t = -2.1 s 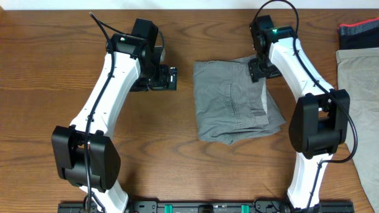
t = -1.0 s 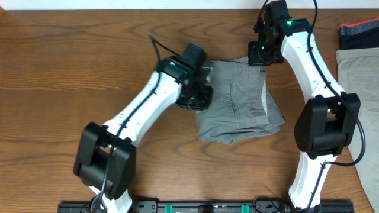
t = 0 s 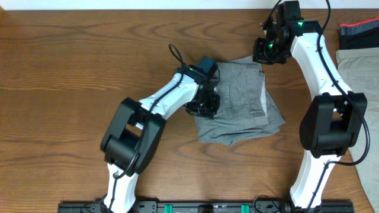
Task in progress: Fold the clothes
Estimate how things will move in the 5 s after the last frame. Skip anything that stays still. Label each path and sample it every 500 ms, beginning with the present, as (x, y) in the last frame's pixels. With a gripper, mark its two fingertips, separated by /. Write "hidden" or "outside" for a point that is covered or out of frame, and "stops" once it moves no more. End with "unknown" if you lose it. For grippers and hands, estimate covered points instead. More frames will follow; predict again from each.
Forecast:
robot's left gripper: (213, 117)/(213, 117) (208, 111)/(210, 111) (206, 122)/(208, 122) (205, 125)/(207, 125) (213, 98)/(218, 99) (201, 77)/(205, 77) (211, 83)/(214, 83) (197, 78)/(201, 78) (179, 69)/(186, 68) (192, 101)/(200, 101) (206, 114)/(213, 114)
robot's right gripper: (254, 59)/(254, 59) (235, 67)/(235, 67) (231, 70)/(231, 70) (245, 64)/(245, 64) (253, 82)/(253, 82) (242, 116)/(242, 116) (242, 124)/(242, 124) (244, 129)/(244, 129) (246, 126)/(246, 126) (251, 78)/(251, 78) (238, 56)/(238, 56)

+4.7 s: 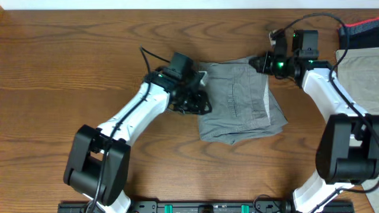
grey folded shorts: (237, 101) (237, 101) (238, 101) (238, 102) (238, 102) (238, 102) (238, 102) (239, 103) (244, 106) stops
robot's left gripper: (204, 109)/(212, 110) (205, 118)/(212, 118) (203, 123)/(210, 123) (202, 126)/(209, 126) (199, 117)/(207, 118) (200, 116)/(208, 117) (213, 125)/(213, 125) (205, 128)/(205, 128) (198, 118)/(203, 118) (193, 110)/(215, 109) (193, 111)/(214, 108)
robot's right gripper: (249, 61)/(249, 61) (221, 63)/(221, 63) (219, 68)/(219, 68) (236, 59)/(236, 59) (258, 61)/(258, 61) (248, 103)/(248, 103) (248, 120)/(248, 120) (260, 124)/(260, 124) (274, 126)/(274, 126) (273, 104)/(298, 114) (274, 101)/(299, 111)

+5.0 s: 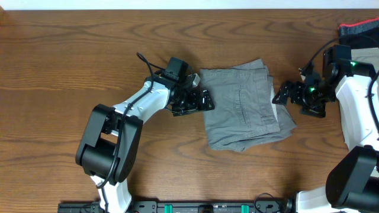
grey folded shorts: (244, 106) (244, 106) (244, 106) (245, 106) (197, 84) (142, 73) (86, 81) (51, 94) (41, 97) stops
robot's left gripper: (193, 111)/(214, 108) (201, 111)/(220, 109) (205, 111)/(217, 108) (209, 108)/(209, 108) (166, 88)/(167, 87) (110, 87)/(110, 87) (59, 109)/(59, 109) (28, 128)/(28, 127) (26, 130)/(25, 127) (31, 127)/(29, 122) (33, 127)/(28, 116)

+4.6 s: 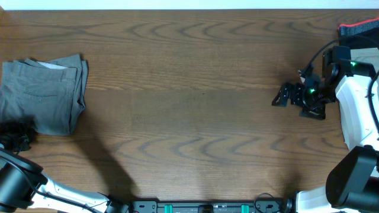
robot's left gripper: (31, 127)/(29, 121) (32, 127)/(27, 115) (21, 126)/(16, 112) (8, 116)/(3, 94) (61, 50)/(75, 34) (129, 76)/(158, 69) (90, 105)/(130, 96) (69, 142)/(105, 126) (76, 139)/(111, 123) stops
robot's right gripper: (273, 103)/(299, 114) (273, 104)/(299, 114) (273, 104)/(299, 114) (273, 104)/(299, 113) (269, 98)/(292, 108) (274, 88)/(299, 97) (300, 94)/(334, 104) (301, 116)/(336, 125) (306, 105)/(343, 112) (305, 105)/(342, 112) (308, 109)/(345, 117)

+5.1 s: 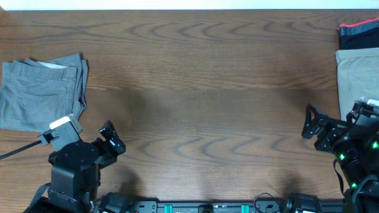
robot's left gripper: (76, 139)/(111, 122) (76, 139)/(111, 122) (76, 139)/(111, 122) (76, 139)/(111, 122) (76, 139)/(111, 122) (76, 139)/(111, 122) (77, 139)/(111, 123) (106, 114)/(135, 104) (108, 122)/(135, 116) (100, 123)/(129, 118) (98, 123)/(126, 118)
robot's right gripper: (308, 105)/(346, 112) (279, 107)/(312, 106) (275, 116)/(304, 114) (279, 118)/(309, 118) stops

